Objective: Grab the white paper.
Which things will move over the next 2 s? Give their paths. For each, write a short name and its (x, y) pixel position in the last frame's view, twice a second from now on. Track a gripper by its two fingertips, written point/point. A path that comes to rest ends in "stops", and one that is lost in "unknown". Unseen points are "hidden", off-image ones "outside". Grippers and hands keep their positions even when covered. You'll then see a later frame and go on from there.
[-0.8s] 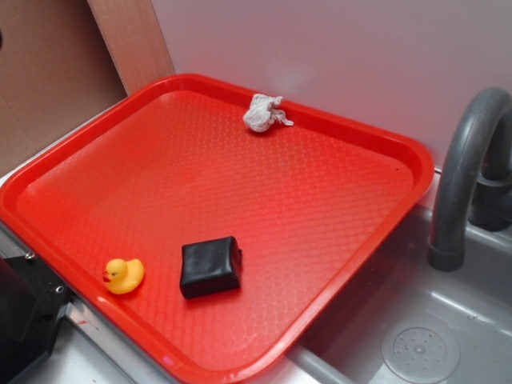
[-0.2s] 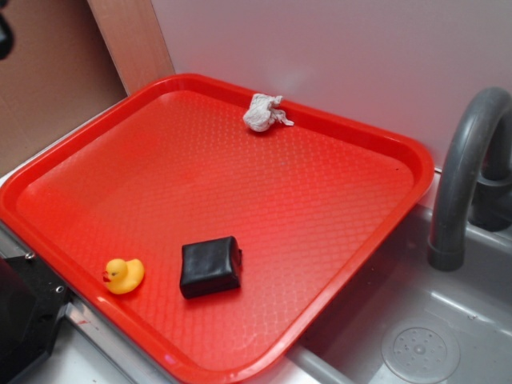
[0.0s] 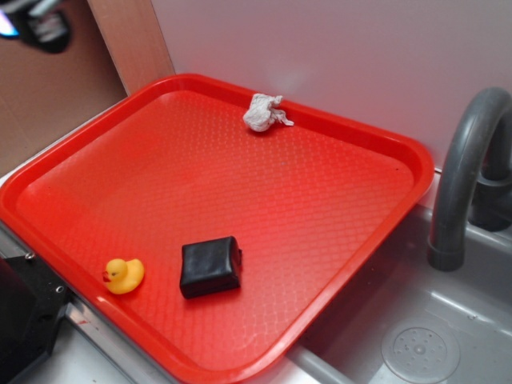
crumpled white paper: (264, 113) (264, 113) (264, 113) (278, 116) (263, 128)
robot's right gripper: (14, 9)/(54, 17) (151, 32)/(196, 30) (210, 69)/(252, 73) (255, 87)/(294, 92) (271, 93)/(300, 97)

